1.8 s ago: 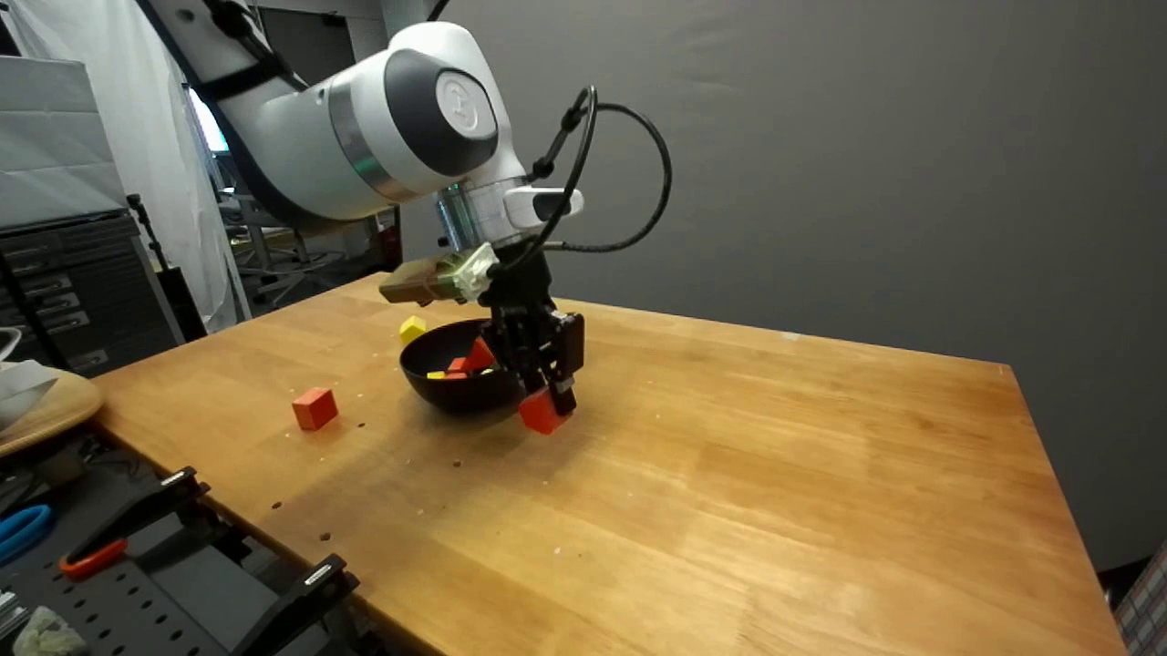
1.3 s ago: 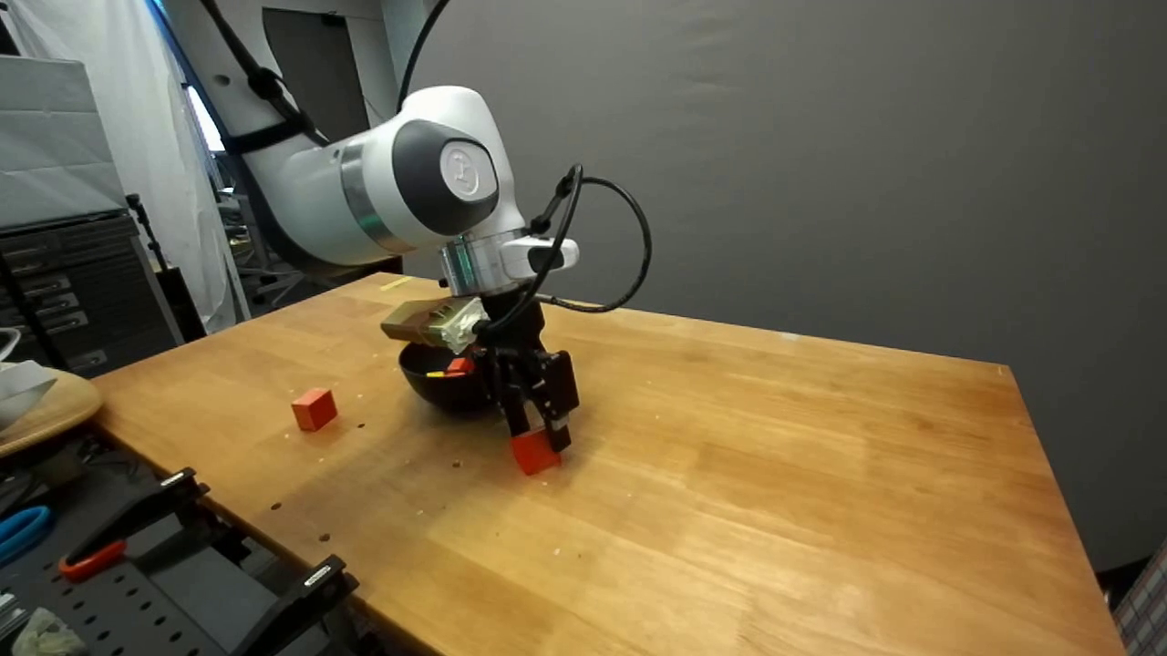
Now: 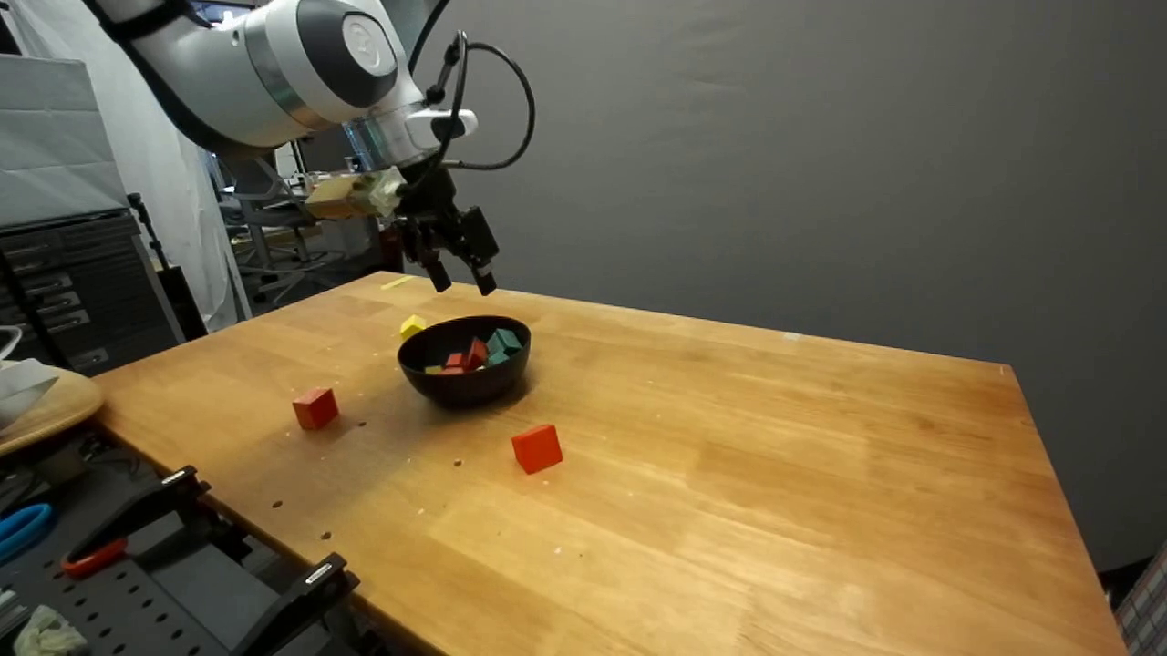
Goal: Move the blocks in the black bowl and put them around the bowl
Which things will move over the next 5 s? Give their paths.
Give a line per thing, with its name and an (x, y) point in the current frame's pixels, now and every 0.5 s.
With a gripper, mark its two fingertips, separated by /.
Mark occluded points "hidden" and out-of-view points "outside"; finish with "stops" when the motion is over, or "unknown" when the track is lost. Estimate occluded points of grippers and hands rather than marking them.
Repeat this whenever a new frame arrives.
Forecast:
red triangular block: (480, 354) (479, 354) (478, 355) (478, 355) (478, 355) (474, 355) (473, 355) (472, 355) (485, 339) (505, 313) (525, 288)
green cube: (503, 343) (503, 343) (503, 343) (503, 343) (503, 343) (500, 346) (500, 348) (498, 349) (492, 350) (484, 350) (476, 350)
gripper: (490, 292)/(447, 291) (461, 335)/(425, 324) (471, 340)/(438, 318) (455, 344)/(427, 318) (449, 357)/(435, 327) (460, 358)/(456, 329) (479, 365)/(479, 348) (477, 371)/(479, 346) (478, 370)/(479, 353) (485, 328)/(481, 311) (527, 287)/(517, 270)

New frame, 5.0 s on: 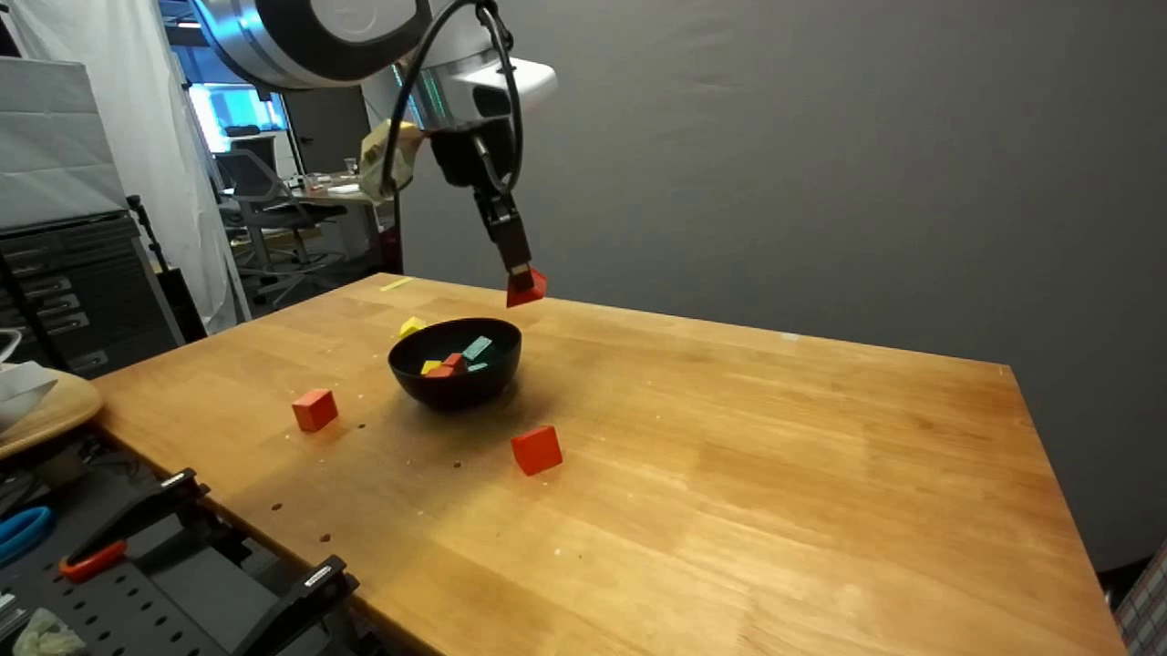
red triangular block: (525, 288) (582, 343) (620, 361) (630, 369) stops
gripper: (527, 287)/(517, 270) (584, 342)/(571, 326) (629, 355)/(612, 344) (628, 352)/(593, 334) (560, 288)/(510, 284) (475, 314)/(417, 308) (474, 343)/(413, 337) (478, 352)/(435, 346) (480, 358)/(457, 356) (471, 352)/(467, 352) (490, 347)/(469, 345)

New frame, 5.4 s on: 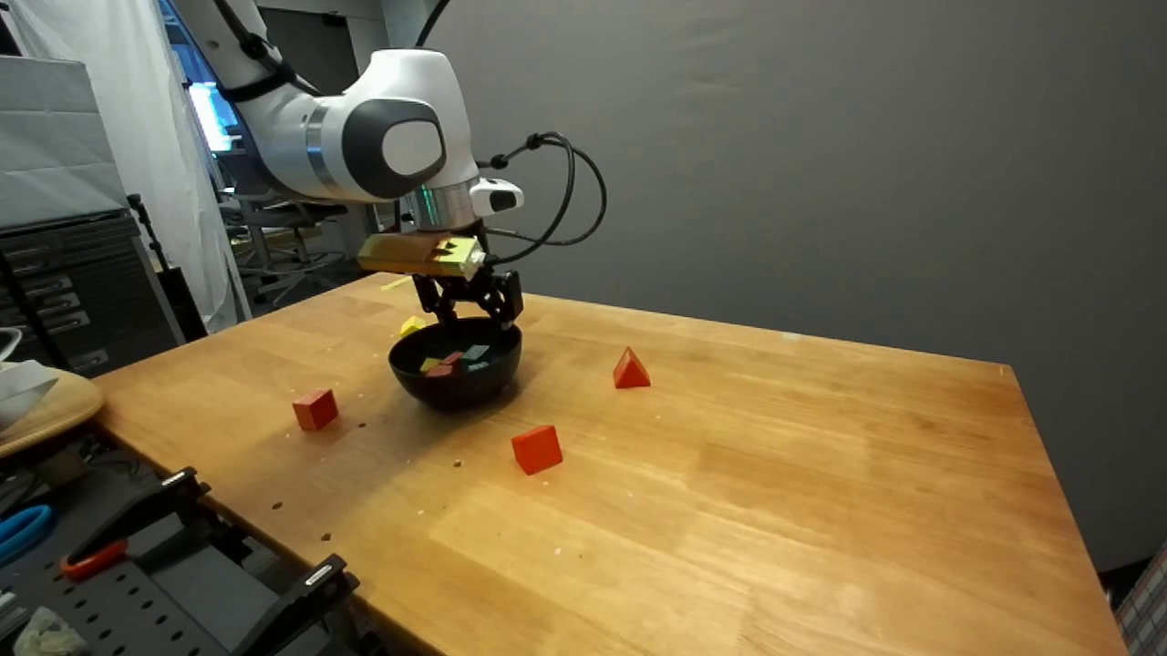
green cube: (474, 355) (474, 355) (474, 355) (476, 327) (485, 302) (504, 281) (517, 295) (521, 313) stops
gripper: (504, 343)/(458, 339) (505, 352)/(452, 346) (496, 362)/(472, 359) (498, 352)/(478, 349) (484, 272)/(463, 277) (509, 251)/(490, 260) (521, 291)/(504, 298) (543, 300)/(508, 314) (526, 257)/(481, 283) (483, 264)/(424, 279) (487, 296)/(428, 309)

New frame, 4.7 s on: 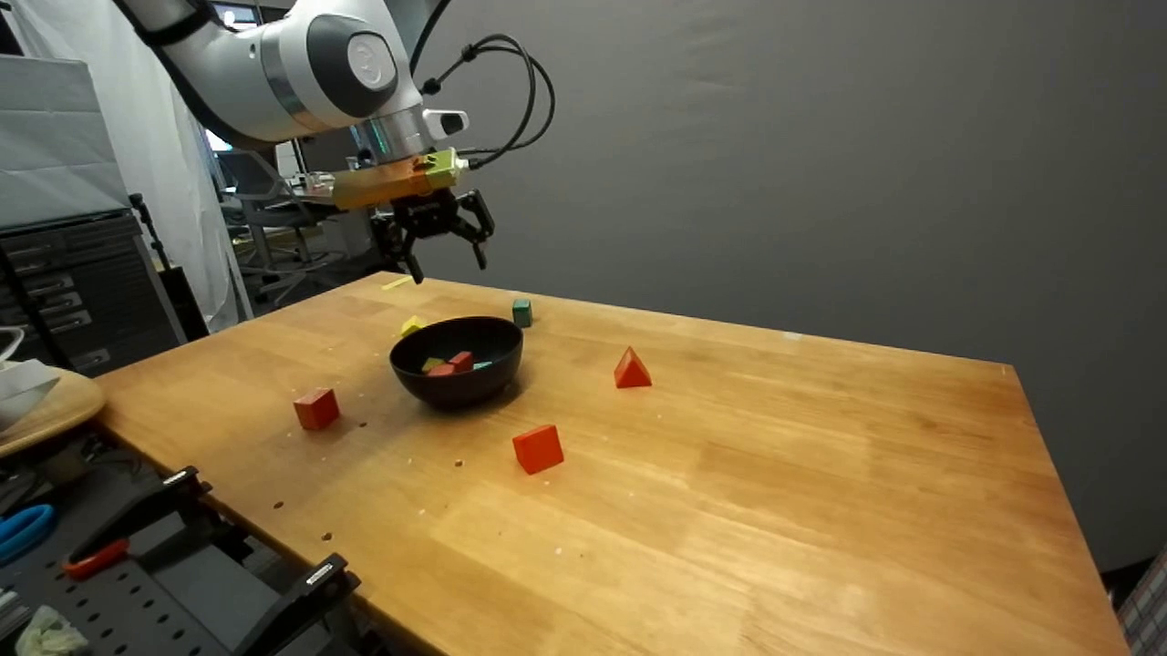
small red block: (461, 363) (461, 363) (461, 363) (461, 363) (459, 345) (431, 344) (350, 381) (384, 414) stops
gripper: (482, 267)/(423, 281) (498, 319)/(439, 330) (505, 345)/(446, 353) (483, 364)/(446, 367) (469, 361)/(457, 361) (458, 317)/(444, 319) (362, 382)/(348, 381) (390, 416)/(379, 412) (401, 440)/(377, 429) (409, 434)/(366, 416) (459, 362)/(405, 353)

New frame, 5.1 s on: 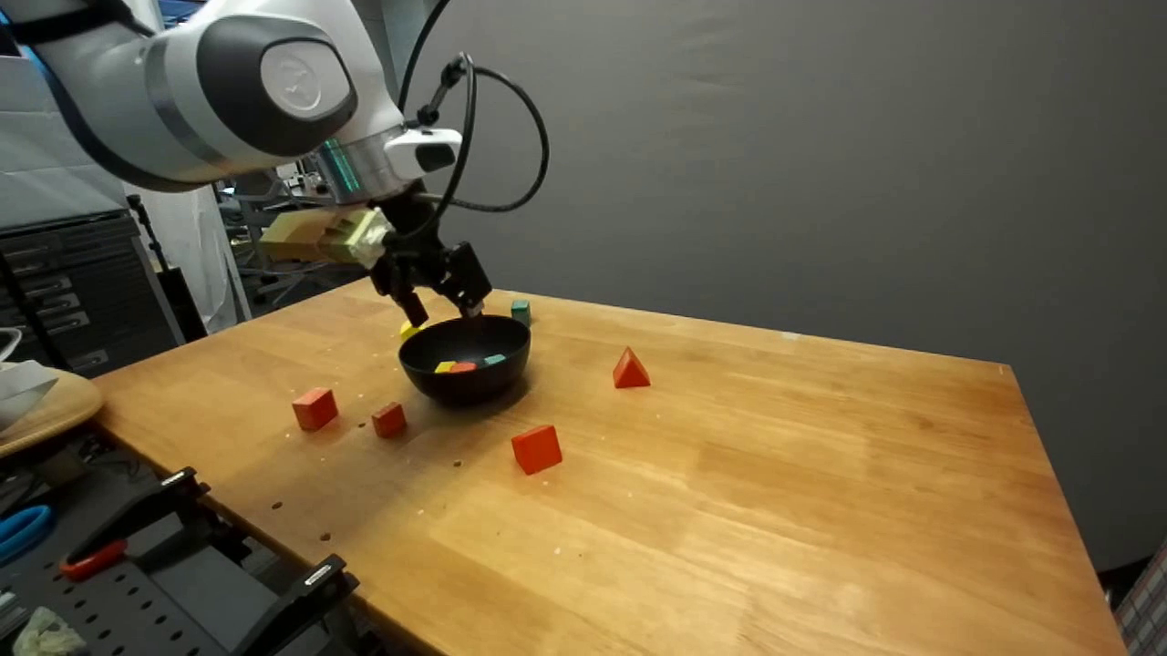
green cube: (494, 364) (494, 364) (497, 364) (499, 363) (497, 361) (482, 357) (487, 334) (515, 312) (552, 310) (588, 311) (608, 316)
gripper: (478, 332)/(423, 325) (480, 335)/(425, 330) (492, 332)/(443, 324) (527, 358)/(481, 350) (521, 364)/(477, 358) (492, 369)/(469, 366) (488, 362)/(470, 360) (528, 282)/(511, 286) (559, 303)/(543, 302) (596, 320)/(580, 317) (617, 325)/(596, 319)

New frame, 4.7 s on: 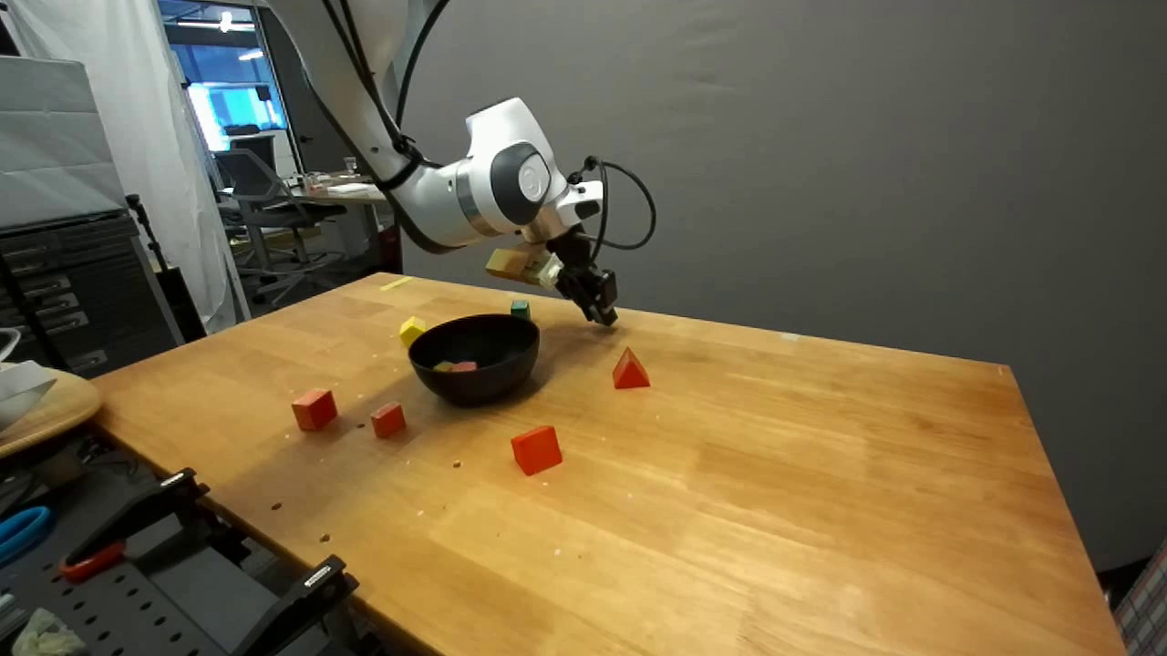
gripper: (610, 322)/(594, 319) (614, 322)/(584, 315) (598, 298)/(558, 295) (554, 253)/(507, 256) (502, 283)/(454, 283) (488, 317)/(440, 314) (484, 365)/(439, 355) (487, 379)/(448, 361) (485, 370)/(447, 350) (495, 365)/(457, 350) (478, 361)/(455, 353)

